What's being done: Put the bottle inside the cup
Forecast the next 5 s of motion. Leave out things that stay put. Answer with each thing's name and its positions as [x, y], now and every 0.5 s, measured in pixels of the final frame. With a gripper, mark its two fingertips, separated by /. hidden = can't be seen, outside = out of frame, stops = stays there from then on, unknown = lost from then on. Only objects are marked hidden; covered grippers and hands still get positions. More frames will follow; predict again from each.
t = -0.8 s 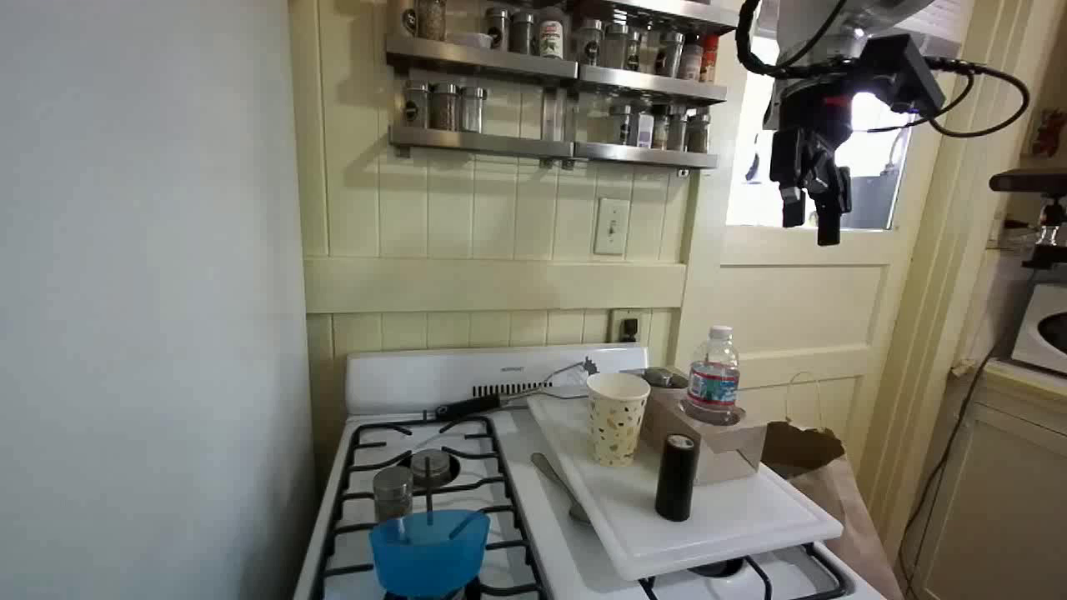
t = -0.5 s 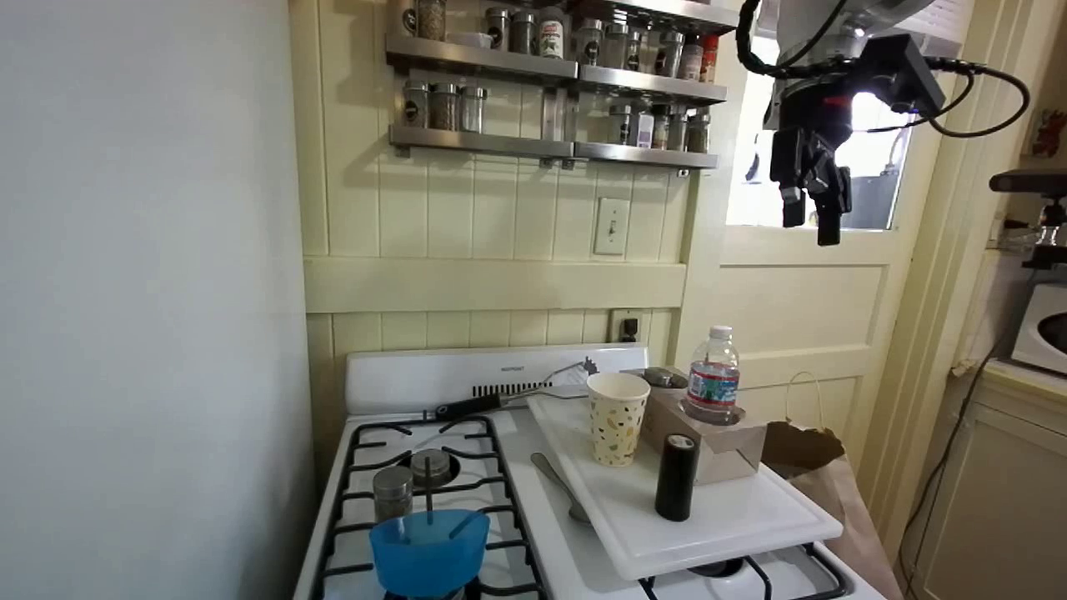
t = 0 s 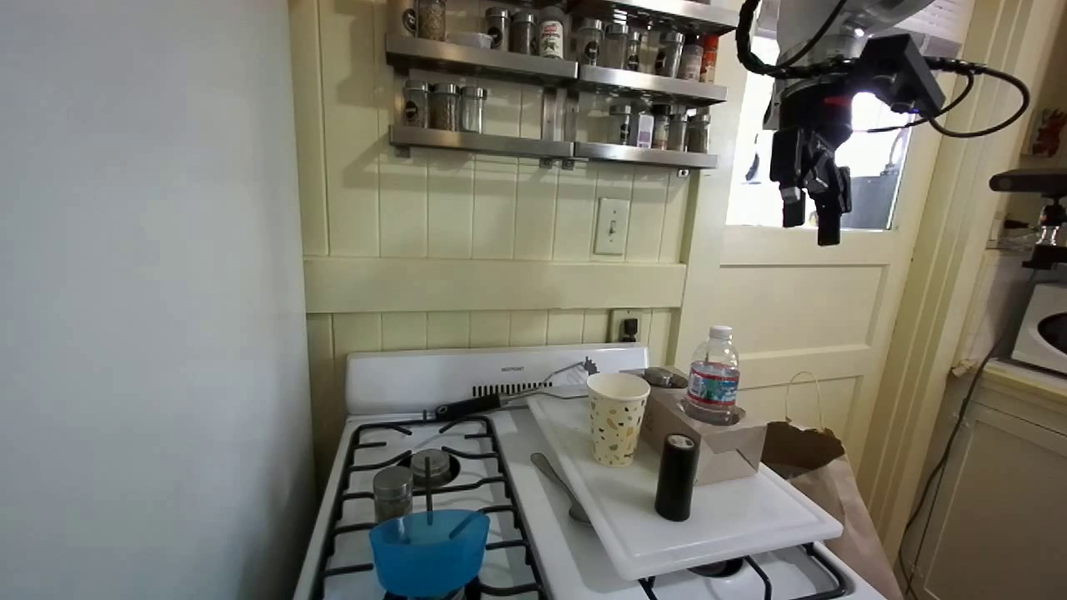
clear plastic water bottle: [712, 398] [712, 398] [712, 398] [712, 398] [712, 398] [712, 398] [712, 398] [712, 398] [711, 397] [715, 384] [716, 356]
gripper: [830, 246]/[798, 229] [782, 250]/[751, 242] [766, 290]/[730, 288] [780, 308]/[741, 305] [763, 314]/[723, 315] [747, 308]/[706, 310] [734, 316]/[693, 318] [735, 336]/[702, 338] [728, 340]/[713, 341] [733, 332]/[718, 334] [735, 300]/[721, 302]

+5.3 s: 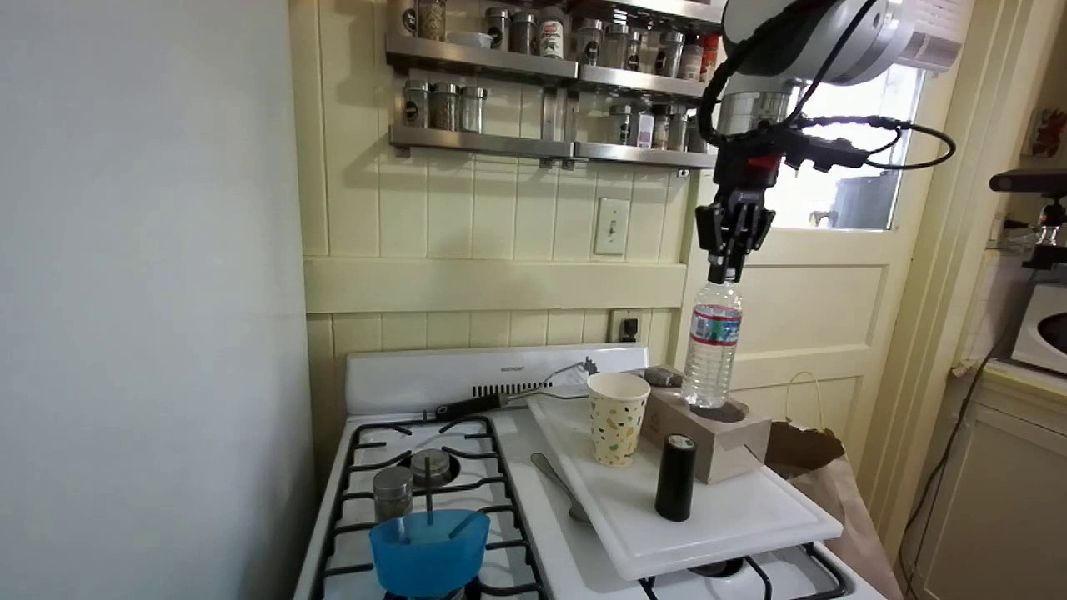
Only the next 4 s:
clear plastic water bottle: [714, 338] [676, 292] [634, 279] [628, 295] [631, 312] [627, 332] [625, 357] [631, 379] [632, 385]
gripper: [732, 282]/[718, 284] [699, 228]/[687, 230] [640, 215]/[631, 217] [642, 231]/[634, 233] [645, 247]/[637, 249] [639, 266]/[631, 269] [633, 292]/[625, 295] [647, 323]/[639, 327] [662, 296]/[644, 308]

